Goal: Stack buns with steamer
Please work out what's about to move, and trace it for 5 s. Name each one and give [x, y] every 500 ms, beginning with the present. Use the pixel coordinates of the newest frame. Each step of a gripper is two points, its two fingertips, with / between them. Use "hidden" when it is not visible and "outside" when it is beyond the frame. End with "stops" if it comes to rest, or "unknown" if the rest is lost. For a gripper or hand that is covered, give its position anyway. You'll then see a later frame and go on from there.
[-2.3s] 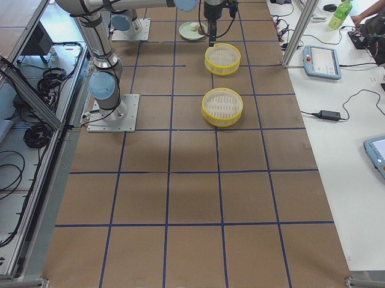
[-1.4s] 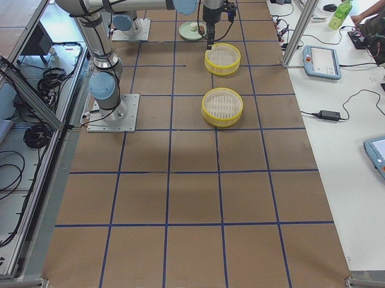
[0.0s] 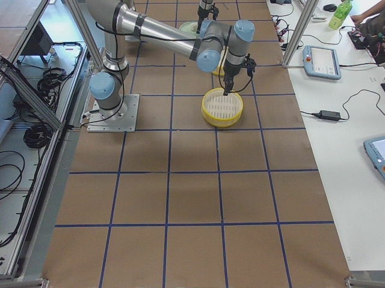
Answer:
yellow steamer basket: [222, 107] [222, 107] [222, 107] [222, 107] [222, 107] [223, 106] [225, 103] [228, 95] [229, 84] [228, 69] [227, 55]
brown bun: hidden hidden [201, 30] [201, 27] [201, 25] [212, 30] [221, 35] [226, 40] hidden hidden hidden
robot's left gripper: [199, 24]/[197, 32] [200, 24]/[199, 31] [202, 25]/[200, 32] [202, 26]/[201, 31] [201, 23]/[201, 24] [209, 17]/[209, 17] [222, 38]/[223, 39] [222, 40]/[227, 44] [220, 35]/[225, 41] [214, 23]/[217, 30] [202, 17]/[203, 24]
robot's right gripper: [225, 82]/[225, 95] [226, 95]/[226, 108] [221, 104]/[221, 117] [219, 112]/[219, 124] [222, 118]/[222, 128] [222, 123]/[223, 124] [227, 119]/[227, 120] [231, 112]/[231, 113] [231, 98]/[231, 99] [228, 76]/[228, 78] [222, 63]/[222, 64]

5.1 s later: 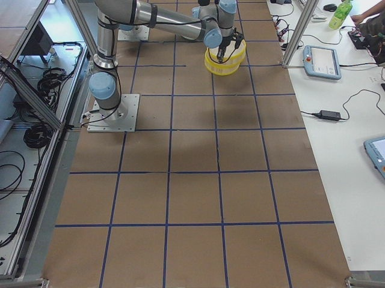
robot's left gripper: [200, 17]/[201, 24] [195, 17]/[195, 24] [195, 19]/[194, 26] [194, 24]/[193, 29] [195, 25]/[195, 26] [201, 19]/[201, 19] [209, 14]/[210, 14] [217, 21]/[218, 21] [222, 32]/[223, 32] [220, 30]/[225, 31] [209, 12]/[215, 15]
robot's right gripper: [221, 62]/[220, 63] [218, 62]/[218, 62] [216, 62]/[216, 62] [216, 62]/[215, 62] [218, 60]/[217, 61] [217, 61]/[217, 62] [217, 61]/[216, 62] [219, 55]/[216, 63] [216, 48]/[215, 60] [206, 35]/[207, 48] [203, 31]/[204, 43]

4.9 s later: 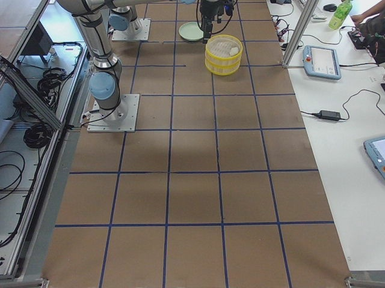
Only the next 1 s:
robot's left gripper: [213, 21]/[219, 23] outside outside

